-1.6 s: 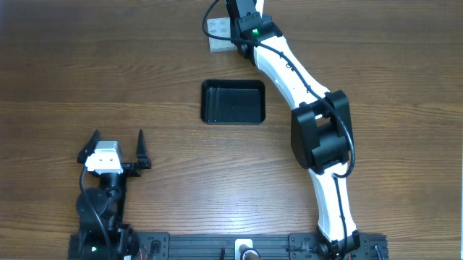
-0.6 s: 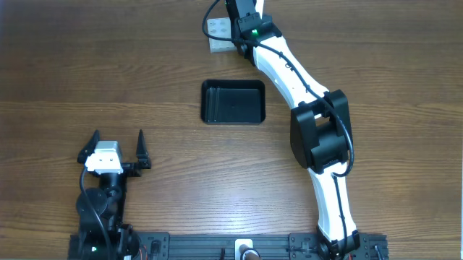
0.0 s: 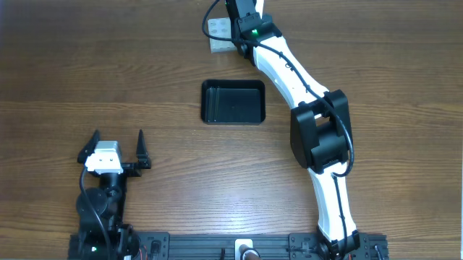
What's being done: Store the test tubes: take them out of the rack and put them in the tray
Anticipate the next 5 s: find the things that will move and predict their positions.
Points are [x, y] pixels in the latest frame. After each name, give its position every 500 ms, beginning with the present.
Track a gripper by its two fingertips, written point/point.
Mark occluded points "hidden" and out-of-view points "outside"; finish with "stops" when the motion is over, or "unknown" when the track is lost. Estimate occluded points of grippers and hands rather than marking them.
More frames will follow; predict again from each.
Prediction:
right gripper: [240, 17]/[245, 16] [240, 17]/[245, 16] [240, 17]/[245, 16] [240, 16]/[245, 15] [239, 14]/[244, 13] [238, 11]/[243, 10] [241, 8]/[246, 7] [247, 21]/[252, 21] [243, 60]/[248, 60] [243, 76]/[248, 77] [244, 78]/[249, 78]

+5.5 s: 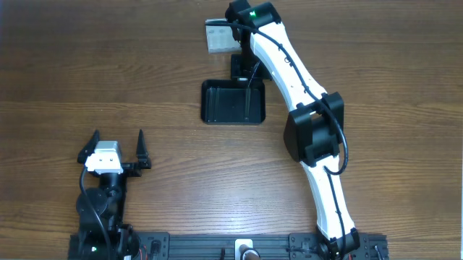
right gripper: [246, 82]/[251, 83] [245, 84]/[250, 85] [243, 87]/[248, 88] [241, 89]/[249, 89] [238, 81]/[250, 81] [241, 54]/[255, 54] [248, 24]/[262, 23] [247, 14]/[261, 13] [244, 14]/[257, 13] [243, 17]/[256, 16] [243, 19]/[255, 18]

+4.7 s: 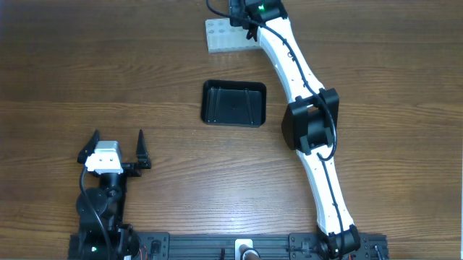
clear glass test tube: [250, 26] [250, 26] [250, 26] [250, 26] [250, 26] [250, 25] [253, 20] [256, 28] [255, 60] [250, 81] [245, 90]
right gripper: [243, 19]/[255, 18] [242, 19]/[255, 18] [244, 19]/[254, 18] [246, 18]/[252, 18] [247, 18]/[252, 17] [248, 17]/[253, 16] [251, 11]/[256, 10] [254, 16]/[259, 16] [253, 45]/[258, 45] [249, 64]/[254, 65] [244, 73]/[249, 74]

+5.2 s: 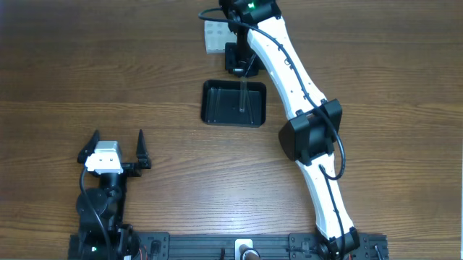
clear glass test tube: [243, 93] [242, 100] [242, 103] stops
right gripper: [242, 76]/[247, 77] [240, 82]/[245, 82] [239, 84]/[244, 84] [238, 86]/[243, 86] [237, 87]/[244, 87] [235, 87]/[246, 87] [238, 82]/[259, 81] [250, 69]/[291, 66] [299, 85]/[347, 79] [309, 94]/[359, 93] [312, 101]/[362, 103]

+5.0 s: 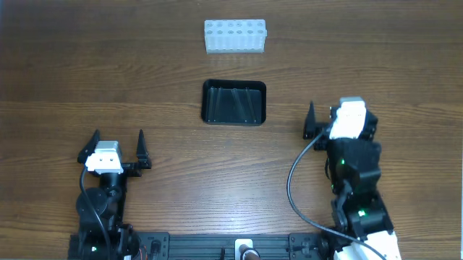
right gripper: [312, 101]/[362, 103] [318, 110]/[366, 113] [323, 119]/[370, 124] [329, 129]/[374, 135] [322, 129]/[367, 133] [313, 131]/[357, 130] stops

